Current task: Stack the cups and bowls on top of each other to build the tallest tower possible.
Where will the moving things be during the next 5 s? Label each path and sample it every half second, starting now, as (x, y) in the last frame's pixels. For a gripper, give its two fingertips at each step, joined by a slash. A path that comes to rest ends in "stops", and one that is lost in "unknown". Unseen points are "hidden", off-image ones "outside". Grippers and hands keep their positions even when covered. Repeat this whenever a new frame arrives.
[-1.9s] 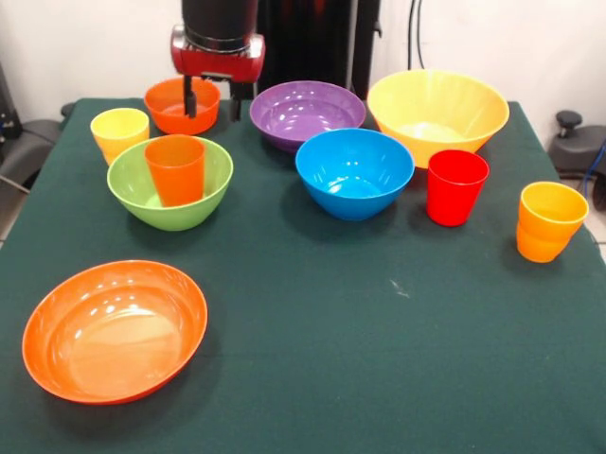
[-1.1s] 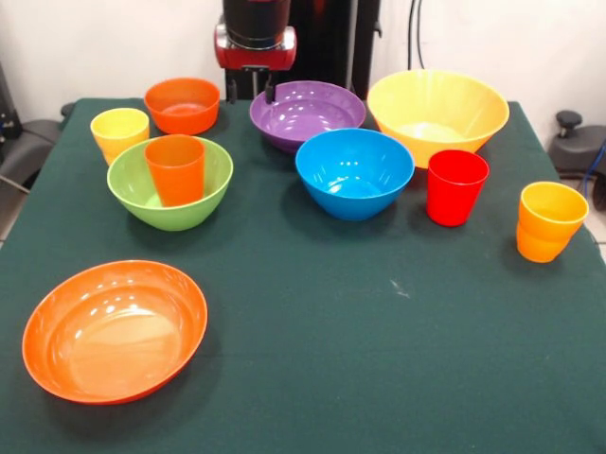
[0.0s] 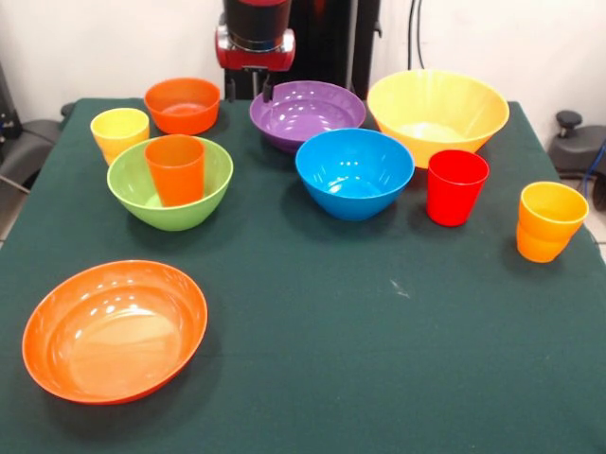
purple bowl: (308, 115) (308, 115) (308, 115) (308, 115) (308, 115) (304, 115) (294, 114) (289, 112) stops
gripper: (266, 101)/(239, 101) (258, 101)/(231, 100) (254, 102)/(227, 102) (258, 104)/(233, 105) (260, 105)/(235, 105) (255, 104)/(229, 104) (244, 102)/(218, 102) (237, 104)/(212, 104) (233, 108)/(208, 108) (243, 109)/(218, 110) (249, 107)/(223, 109)

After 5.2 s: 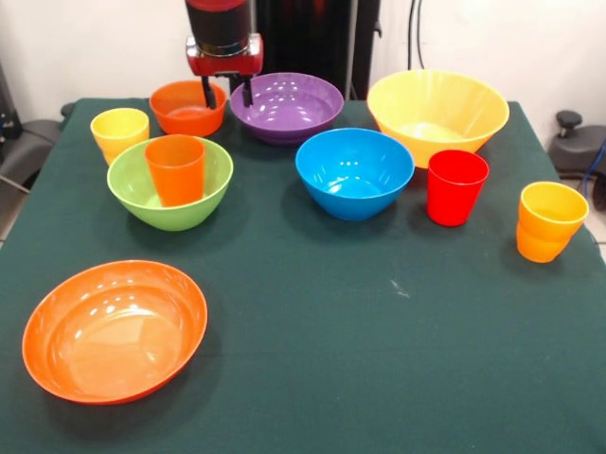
small orange bowl: (188, 109) (188, 109) (188, 109) (188, 109) (188, 110) (188, 110) (188, 107) (182, 105) (174, 103) (172, 102) (169, 102)
gripper: (248, 106)/(221, 107) (236, 101)/(210, 102) (234, 100)/(207, 101) (230, 100)/(204, 100) (221, 121)/(194, 119) (219, 131)/(194, 126) (221, 119)/(197, 111) (212, 111)/(190, 102) (211, 107)/(190, 97) (212, 113)/(192, 102) (198, 126)/(193, 124)

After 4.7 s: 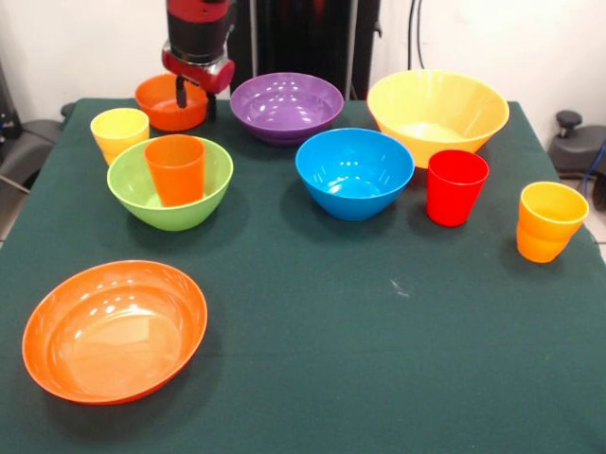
small orange bowl: (172, 102) (167, 101) (164, 80) (179, 42) (184, 49) (186, 74) (186, 95) (182, 107) (176, 115) (171, 117) (171, 117)
gripper: (204, 124)/(190, 117) (194, 116)/(194, 116) (204, 80)/(204, 80) (223, 57)/(223, 57) (228, 78)/(228, 78) (232, 101)/(232, 101) (234, 117)/(234, 117) (228, 130)/(228, 130) (221, 135)/(221, 135) stops

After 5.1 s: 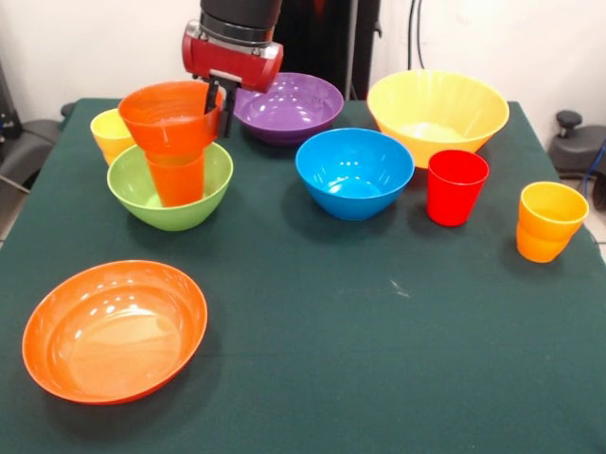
small orange bowl: (170, 117) (175, 123) (180, 128) (178, 127) (173, 126) (169, 126) stops
gripper: (219, 136)/(219, 136) (223, 142)/(223, 142) (227, 146)/(227, 146) (223, 144)/(223, 144) (219, 143)/(219, 143) (214, 143)/(214, 143) (219, 144)/(199, 139) (223, 145)/(192, 137) (226, 148)/(194, 140) (219, 137)/(185, 128) (222, 133)/(186, 124)

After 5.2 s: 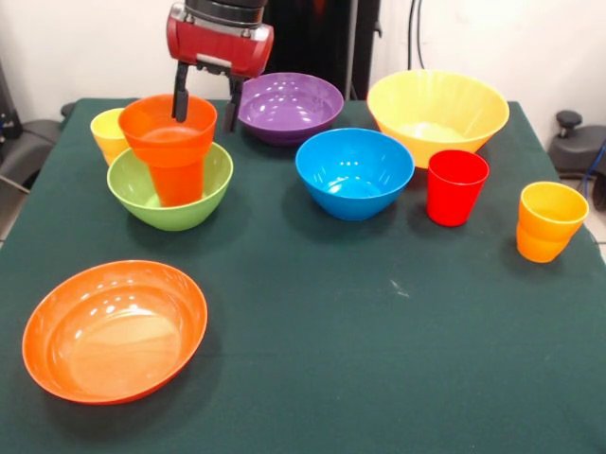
gripper: (225, 131)/(189, 123) (227, 128)/(191, 120) (252, 127)/(216, 119) (291, 128)/(254, 121) (315, 140)/(280, 134) (317, 142)/(284, 136) (314, 143)/(281, 137) (312, 142)/(279, 136) (313, 144)/(280, 138) (321, 149)/(287, 143) (347, 151)/(312, 145)

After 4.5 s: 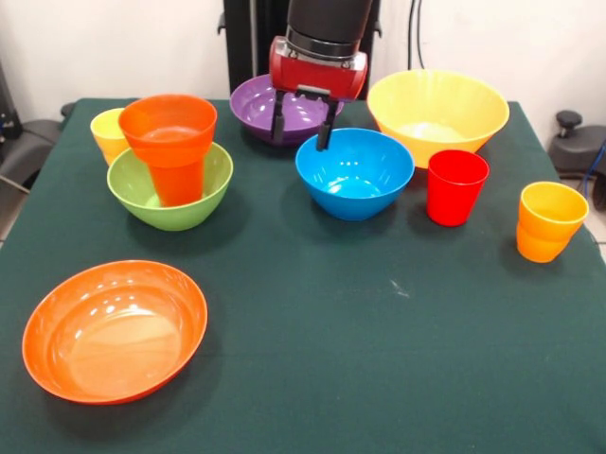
gripper: (319, 149)/(285, 143) (343, 151)/(308, 144) (379, 156)/(346, 148) (367, 167)/(337, 155) (353, 175)/(325, 161) (359, 186)/(332, 172) (369, 192)/(341, 178) (376, 195)/(349, 181) (371, 207)/(344, 193) (370, 211)/(343, 197) (371, 206)/(344, 191)

